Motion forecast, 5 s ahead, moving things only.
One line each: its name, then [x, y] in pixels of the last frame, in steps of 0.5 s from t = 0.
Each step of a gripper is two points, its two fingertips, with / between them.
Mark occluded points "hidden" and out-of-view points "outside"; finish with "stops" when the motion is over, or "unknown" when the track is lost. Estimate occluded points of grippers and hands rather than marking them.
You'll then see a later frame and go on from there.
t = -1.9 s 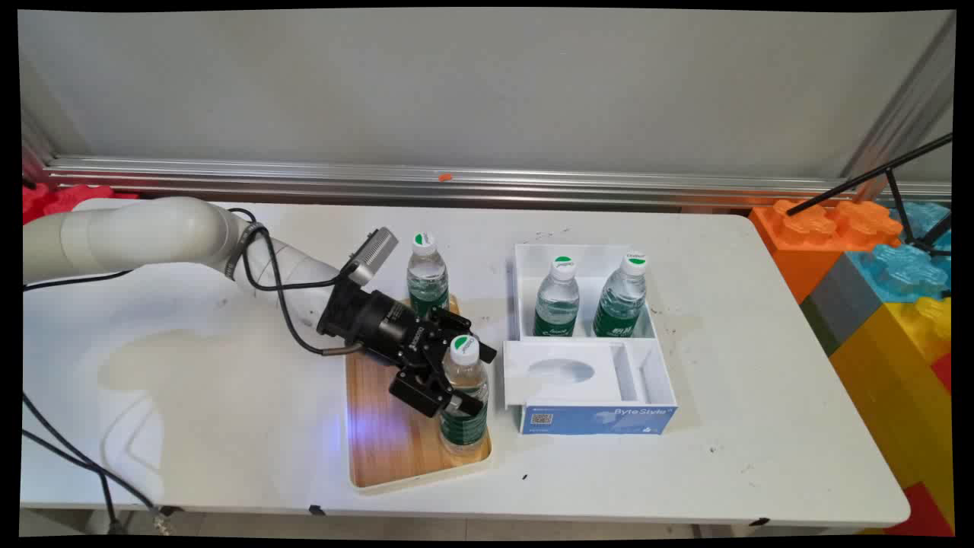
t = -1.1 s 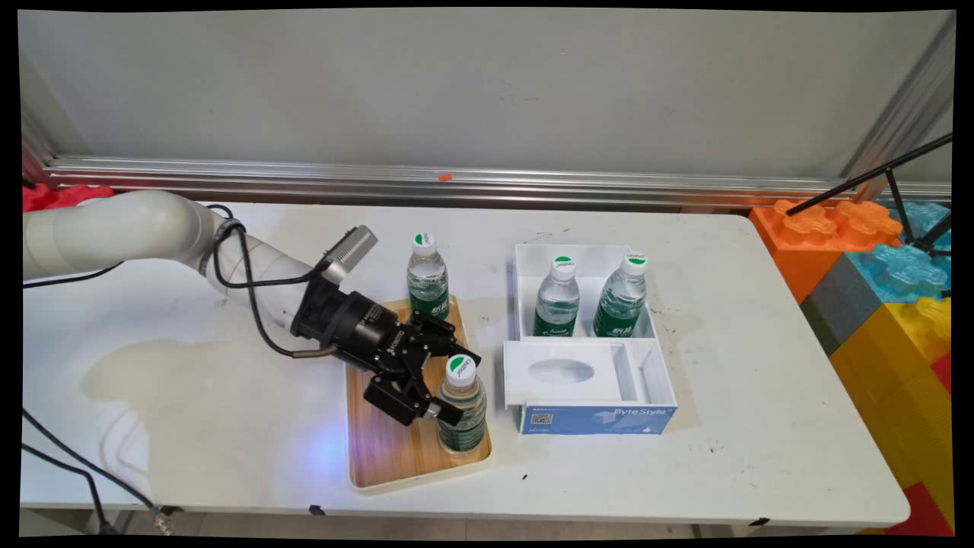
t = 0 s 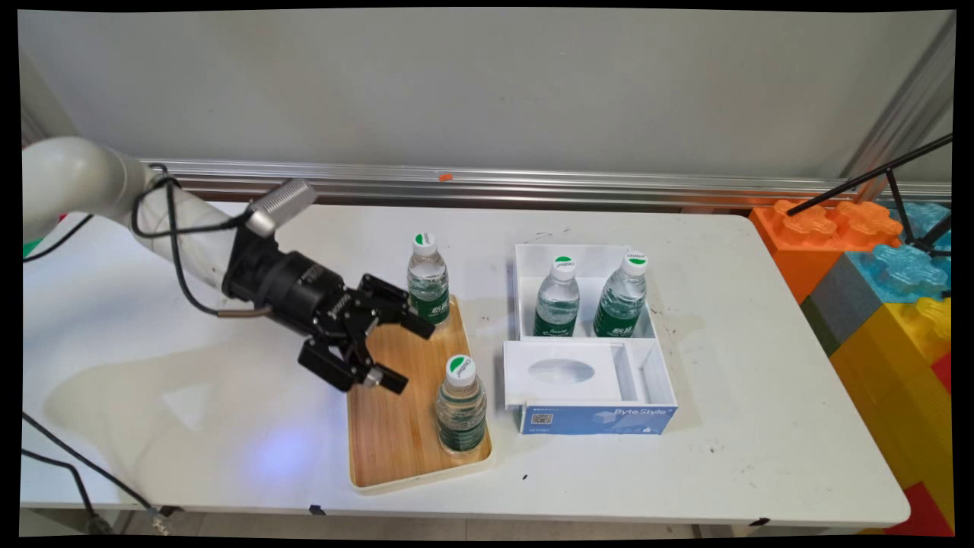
black two-finger gripper: [405, 387]/[432, 332] [418, 340]/[442, 289] [449, 300]/[465, 254] [484, 283]/[495, 239] [511, 282]/[517, 238] [535, 285]/[538, 242] [552, 284]/[554, 242] [559, 277]/[560, 237] [566, 271]/[567, 232] [556, 271]/[556, 233] [540, 282]/[542, 244]

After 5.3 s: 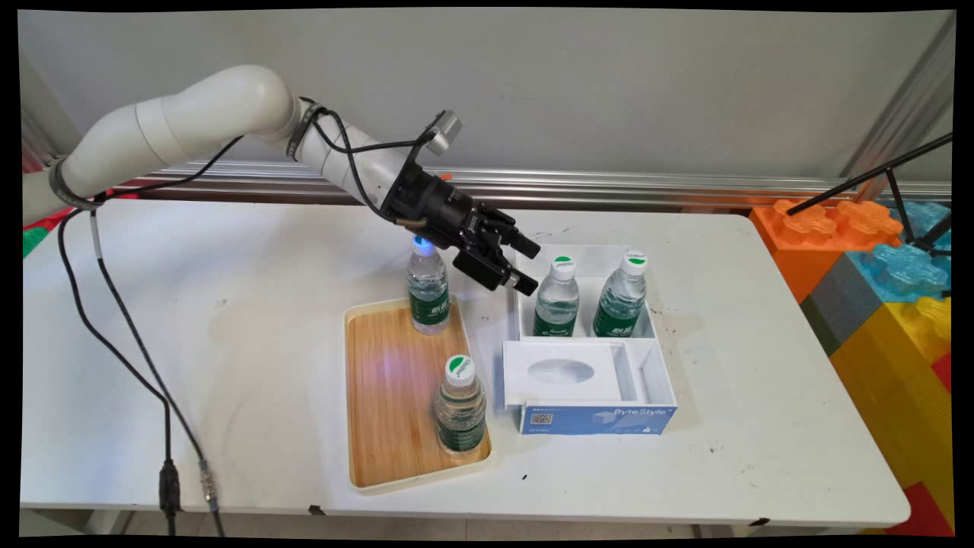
black two-finger gripper: [534, 289]/[537, 253] [536, 307]/[540, 269] [545, 314]/[548, 276] [550, 323]/[555, 284] [553, 326]/[557, 286] [558, 322]/[561, 282] [561, 319]/[564, 280] [564, 317]/[566, 279] [564, 316]/[566, 278] [562, 311]/[566, 274] [559, 309]/[564, 273]

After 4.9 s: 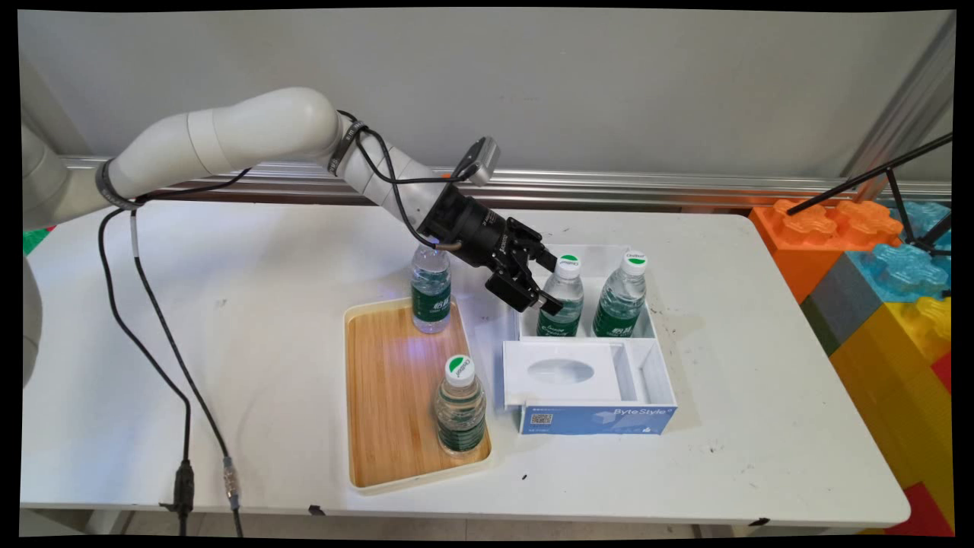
green-labelled water bottle: [560, 306] [560, 306] [560, 306] [561, 306] [563, 305] [566, 304] [569, 300] [572, 287] [578, 256] [574, 221] [557, 200]
black two-finger gripper: [558, 309]/[563, 272] [566, 310]/[568, 274] [573, 311]/[573, 275] [580, 313]/[578, 277] [584, 316]/[582, 280] [588, 316]/[585, 283] [591, 308]/[589, 282] [597, 295]/[594, 269] [605, 261]/[601, 236] [601, 221]/[597, 198] [583, 197]/[579, 175]

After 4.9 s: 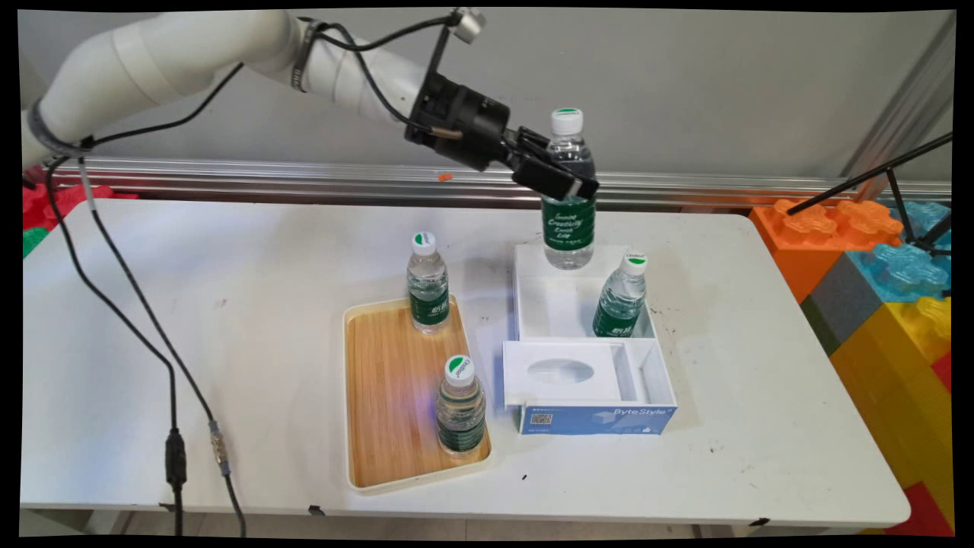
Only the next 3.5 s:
green-labelled water bottle: [568, 195] [527, 213] [489, 237] [468, 267] [447, 296] [428, 323] [434, 326] [434, 334]
black two-finger gripper: [595, 192]/[590, 170] [551, 212]/[549, 187] [511, 237]/[514, 212] [489, 269]/[494, 243] [466, 301]/[474, 274] [445, 331]/[456, 303] [452, 335]/[463, 307] [451, 343]/[461, 316]

